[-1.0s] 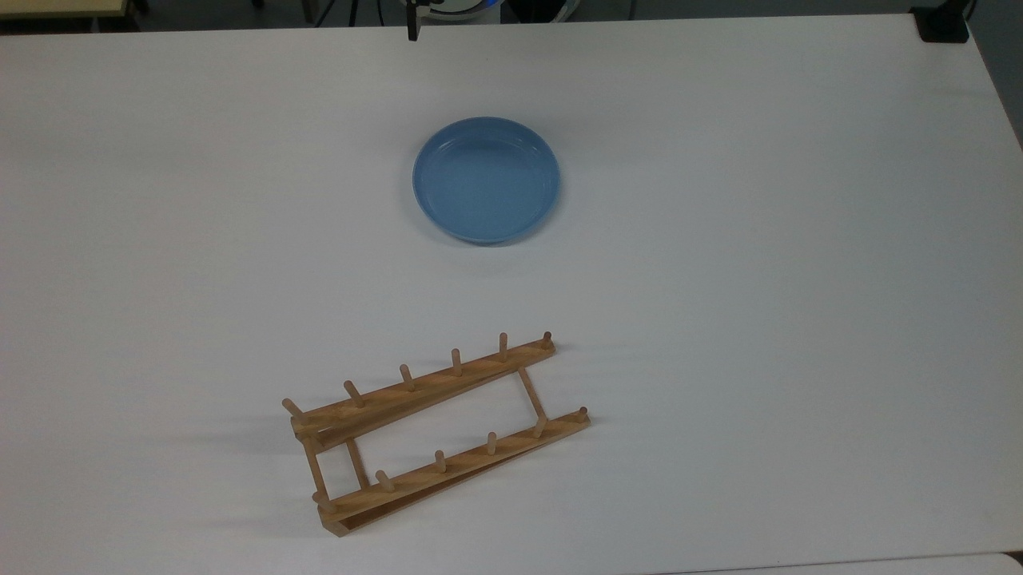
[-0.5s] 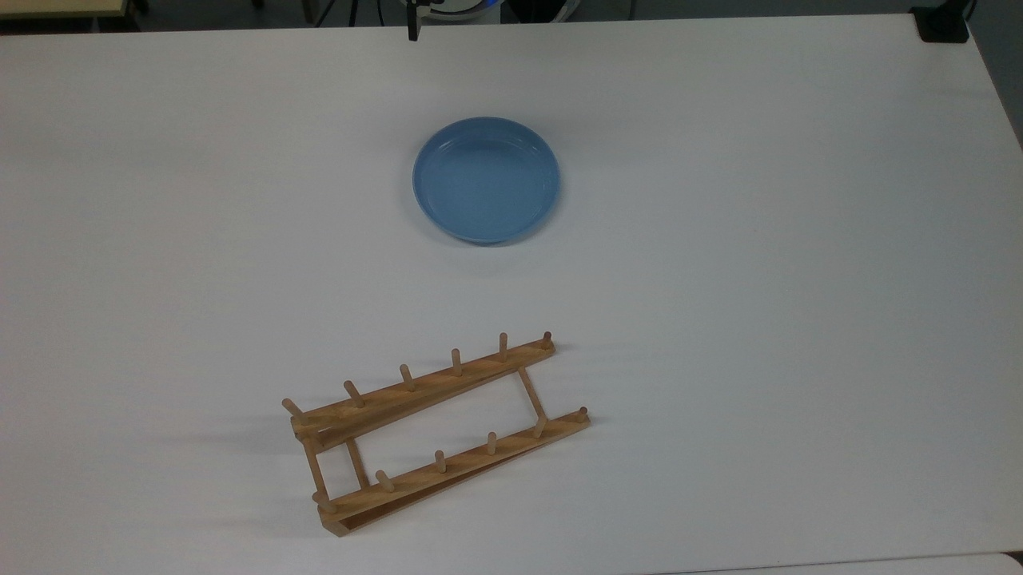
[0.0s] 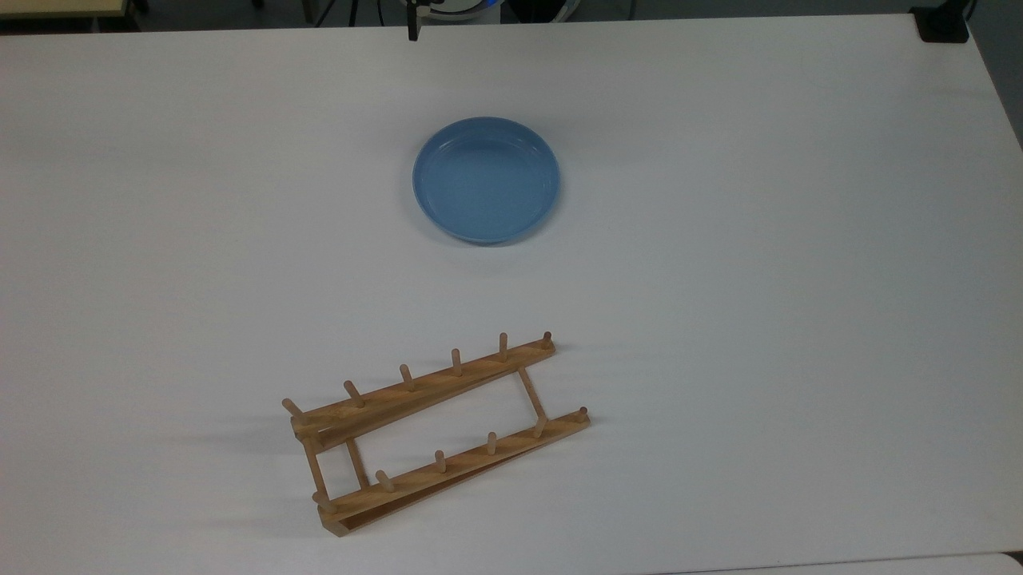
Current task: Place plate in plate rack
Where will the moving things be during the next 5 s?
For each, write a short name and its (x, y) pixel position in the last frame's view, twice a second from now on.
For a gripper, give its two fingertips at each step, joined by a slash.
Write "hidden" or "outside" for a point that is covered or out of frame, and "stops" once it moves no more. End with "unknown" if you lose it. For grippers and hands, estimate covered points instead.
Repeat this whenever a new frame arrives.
blue plate: (486, 180) (486, 180) (486, 180) (486, 180) (486, 180) (490, 180) (510, 192) (512, 206) (501, 213) (480, 222) (450, 264)
gripper: (317, 20)/(409, 36) (304, 34)/(395, 26) (290, 89)/(364, 63) (332, 140)/(399, 117) (359, 178)/(424, 167) (411, 207)/(458, 201) (443, 208)/(448, 207) (441, 212)/(445, 212) (419, 215)/(423, 214) (369, 196)/(374, 196) (346, 205)/(351, 206)

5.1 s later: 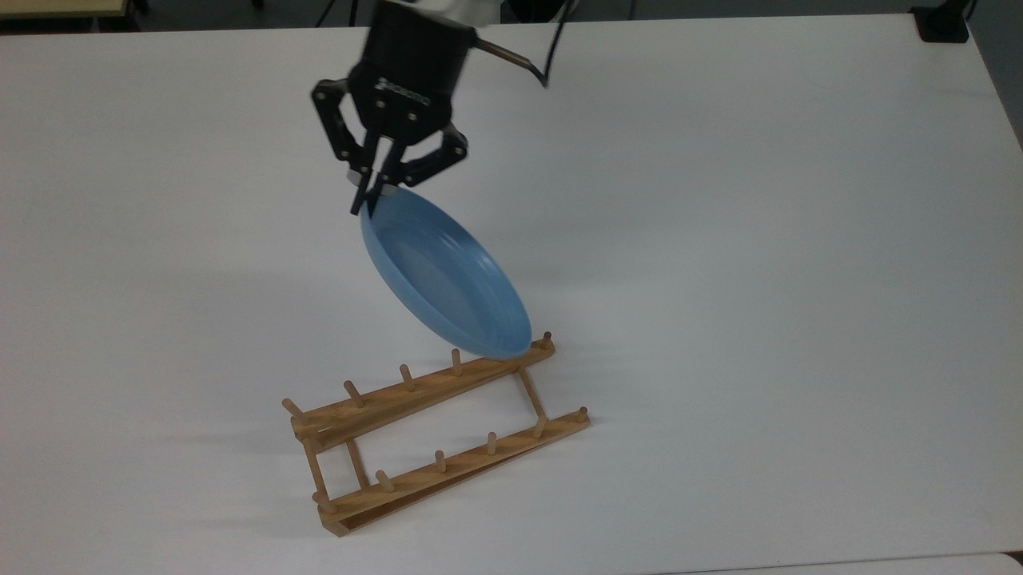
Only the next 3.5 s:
blue plate: (446, 270) (503, 344) (500, 372) (502, 381) (493, 380) stops
gripper: (354, 208)/(359, 210) (430, 256)/(435, 259) (436, 291)/(440, 294) (444, 307)/(448, 310) (440, 299)/(471, 323) (443, 249)/(518, 304) (468, 170)/(549, 218) (469, 27)/(549, 57)

